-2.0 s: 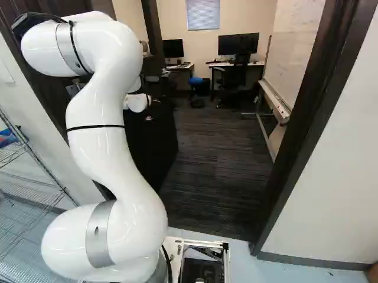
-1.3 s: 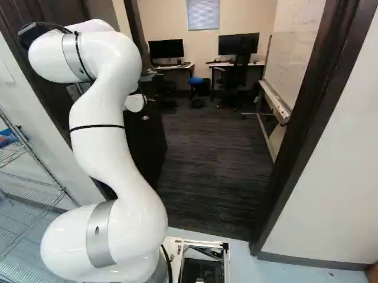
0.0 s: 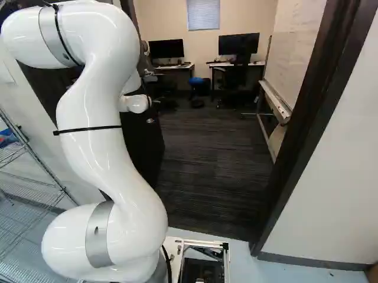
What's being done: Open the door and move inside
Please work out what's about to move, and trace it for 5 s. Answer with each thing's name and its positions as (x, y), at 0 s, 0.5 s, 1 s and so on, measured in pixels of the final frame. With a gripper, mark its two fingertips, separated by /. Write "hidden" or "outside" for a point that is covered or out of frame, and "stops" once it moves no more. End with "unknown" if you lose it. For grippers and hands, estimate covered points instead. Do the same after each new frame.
black two-finger gripper: (132, 93)/(159, 94) (133, 94)/(162, 96) (135, 96)/(166, 97) (137, 99)/(169, 100) (139, 103)/(174, 104) (140, 108)/(176, 109) (142, 113)/(179, 114) (142, 118)/(182, 119) (143, 125)/(186, 126) (144, 131)/(189, 133) (144, 132)/(189, 134)

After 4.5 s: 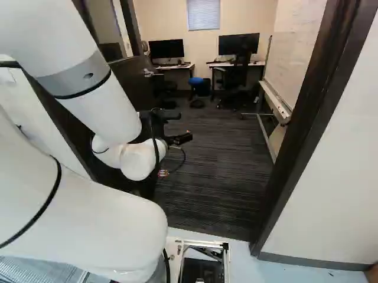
dark wooden door with glass panel: (103, 84) (99, 85) (95, 87) (85, 91) (73, 97) (63, 106) (57, 116) (52, 125) (48, 133) (44, 142) (39, 152)

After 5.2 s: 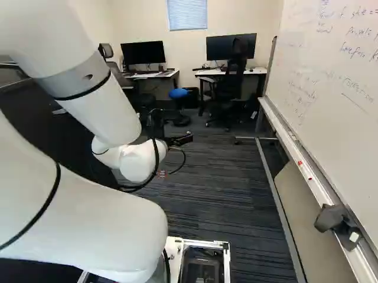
dark wooden door with glass panel: (37, 156) (27, 175) (21, 192) (21, 207) (20, 225) (16, 243) (10, 262) (5, 272) hidden hidden hidden

